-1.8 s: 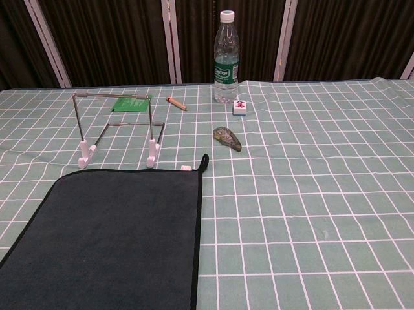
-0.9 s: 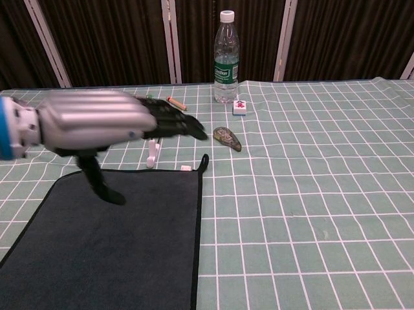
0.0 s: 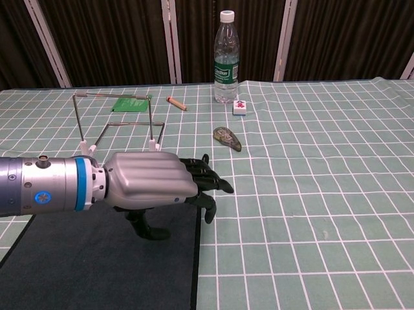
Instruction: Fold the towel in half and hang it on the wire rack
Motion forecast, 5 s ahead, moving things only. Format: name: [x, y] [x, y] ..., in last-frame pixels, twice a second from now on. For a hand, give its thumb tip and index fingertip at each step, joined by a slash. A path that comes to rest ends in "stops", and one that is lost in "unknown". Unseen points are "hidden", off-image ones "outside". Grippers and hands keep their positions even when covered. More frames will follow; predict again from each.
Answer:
blue and gray towel: [110, 242] [110, 242] [110, 242] [110, 242] [108, 242] [106, 242] [97, 241] [80, 240] [72, 239] [62, 239] [55, 238]
five-fingered robot hand: [168, 234]/[208, 222] [172, 238]/[209, 226] [175, 241]/[208, 230] [171, 242]/[201, 232] [165, 239]/[185, 234] [163, 234]/[174, 232] [141, 228]/[152, 225] [97, 224]/[110, 218] [62, 224]/[77, 218] [34, 227]/[49, 220] [16, 231]/[30, 224]

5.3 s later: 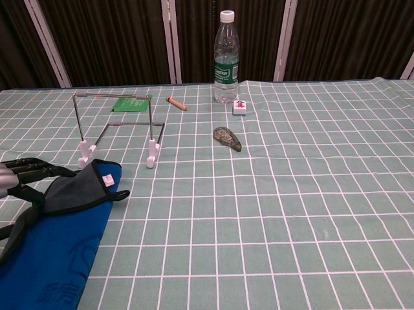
five-fingered robot hand: [13, 230]/[27, 223] [9, 232]/[23, 226] [2, 218]/[25, 188] [28, 192]/[50, 154] [86, 200]/[114, 181] [101, 194]/[118, 183] [97, 189]/[106, 183] [72, 172]/[81, 167] [39, 168]/[54, 152] [12, 177]/[62, 107] [46, 179]/[85, 126]

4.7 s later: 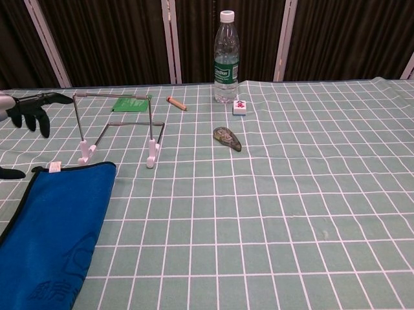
blue and gray towel: [52, 234] [52, 234] [52, 234] [52, 234] [52, 234] [52, 234] [52, 233] [54, 230] [101, 176] [169, 79] [138, 43]
five-fingered robot hand: [23, 175]/[71, 101] [62, 182]/[94, 142] [81, 183]/[104, 158] [86, 185]/[104, 164] [86, 185]/[100, 165] [87, 181]/[97, 165] [87, 179]/[97, 164] [85, 170]/[94, 154] [98, 95]/[110, 74] outside outside

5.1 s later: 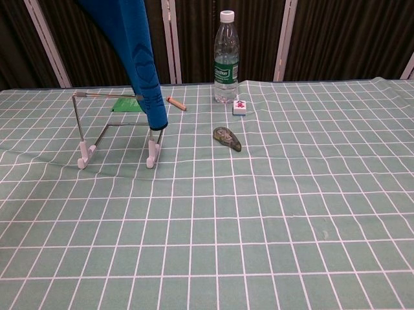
blue and gray towel: [127, 39] [96, 63] [81, 74] [86, 86] [86, 84] [47, 71] [72, 46] [84, 61] [94, 68] [98, 77] [100, 96]
five-fingered robot hand: outside [56, 10]/[67, 0] [32, 24]/[38, 1] [39, 42]/[48, 16] [43, 35]/[52, 9] [27, 1]/[39, 0] outside [66, 6]/[79, 0] [78, 19]/[91, 0] [78, 39]/[91, 18] [72, 75]/[88, 56]

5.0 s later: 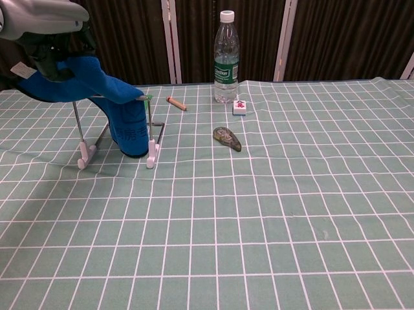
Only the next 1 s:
blue and gray towel: [100, 96] [104, 114] [106, 122]
five-fingered robot hand: [72, 75]/[88, 56] [53, 99]/[95, 47] outside

